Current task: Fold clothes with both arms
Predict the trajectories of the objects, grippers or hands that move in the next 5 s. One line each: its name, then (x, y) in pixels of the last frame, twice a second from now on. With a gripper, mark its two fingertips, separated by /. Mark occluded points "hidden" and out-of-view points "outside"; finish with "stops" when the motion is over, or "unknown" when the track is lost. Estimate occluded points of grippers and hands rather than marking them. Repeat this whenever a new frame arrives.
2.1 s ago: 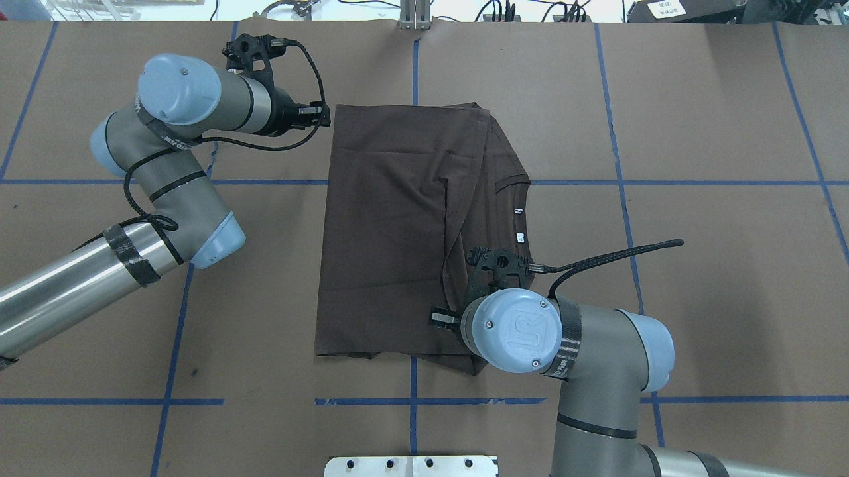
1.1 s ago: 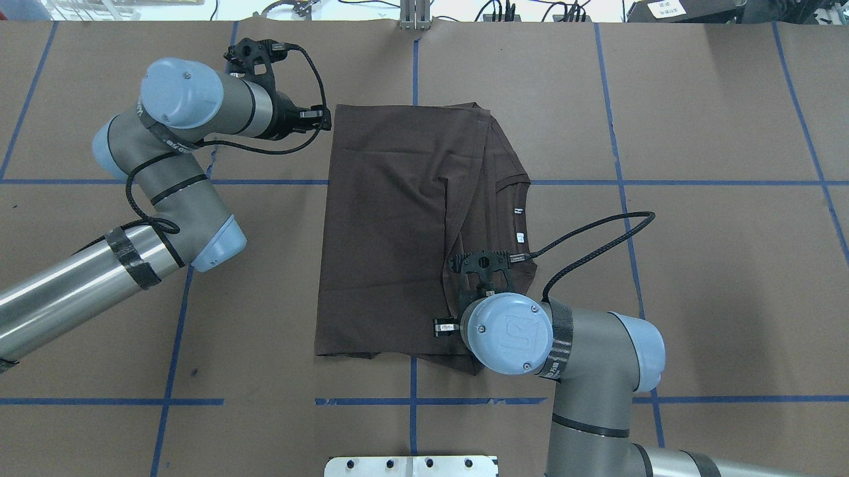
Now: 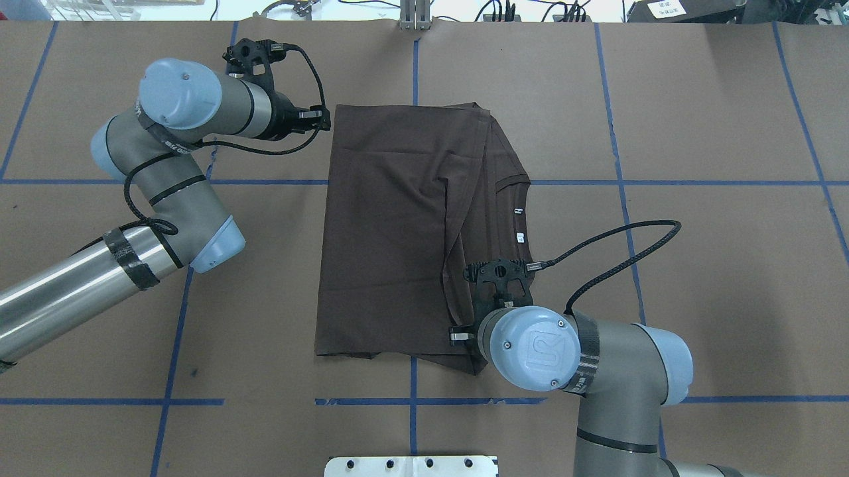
robot's right gripper: (484, 332)/(485, 332) (465, 328)/(483, 324) (462, 329)/(483, 323) (467, 332)/(470, 331) (483, 329)/(483, 329) (496, 348)/(496, 348) (495, 353)/(502, 352) (482, 350)/(505, 352) (482, 338)/(501, 350) (488, 337)/(507, 351) (492, 337)/(512, 351)

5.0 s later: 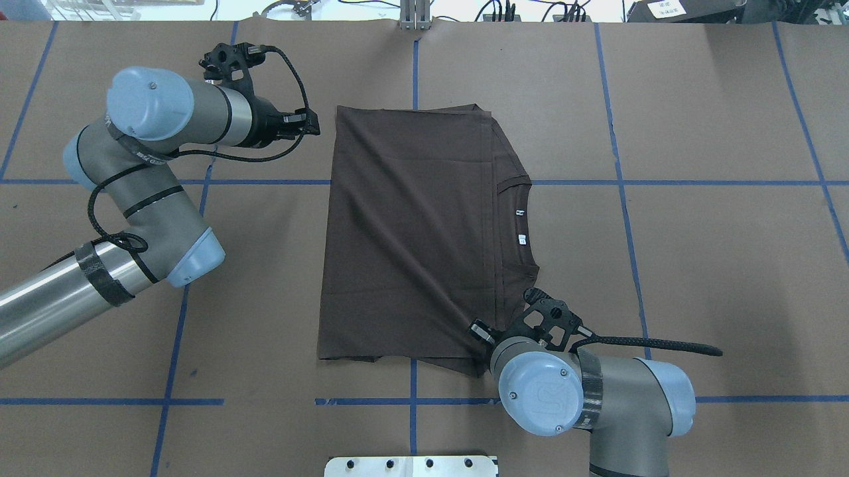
dark brown T-shirt: (419, 236) (419, 236) (419, 236) (419, 236) (419, 236) (419, 236) (419, 236) (419, 236) (419, 236) (416, 249) (414, 262)
robot's left gripper: (295, 133)/(319, 129) (295, 133)/(319, 128) (294, 133)/(317, 128) (290, 138)/(313, 132) (312, 235)/(335, 224) (329, 330)/(352, 319) (319, 352)/(343, 341) (317, 353)/(340, 342) (317, 356)/(339, 346) (325, 356)/(333, 352) (310, 364)/(311, 363)
robot's right gripper: (492, 337)/(512, 351) (491, 337)/(514, 354) (495, 348)/(498, 350) (492, 346)/(493, 347) (496, 344)/(496, 345) stops

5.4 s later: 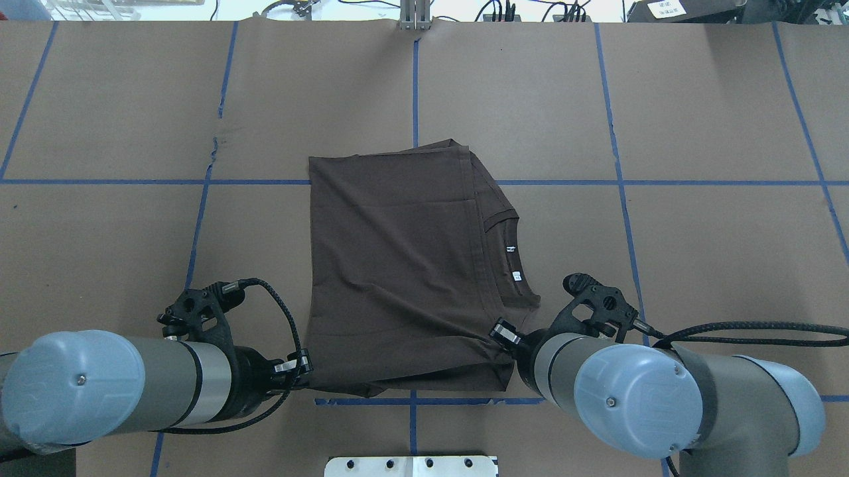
dark brown T-shirt: (411, 273) (414, 271) (413, 235) (415, 222) (412, 211) (409, 203) stops
robot's left gripper: (304, 379)/(305, 378) (318, 353)/(319, 353) (316, 261)/(317, 261) (316, 182)/(317, 181) (307, 127)/(313, 126) (294, 107)/(331, 97) (215, 105)/(260, 104) (50, 110)/(90, 126) outside outside outside
robot's right gripper: (514, 347)/(515, 348) (513, 334)/(513, 335) (495, 253)/(496, 254) (475, 187)/(476, 187) (459, 118)/(466, 125) (470, 72)/(503, 105) (583, 98)/(621, 123) (776, 136)/(825, 145) outside outside outside

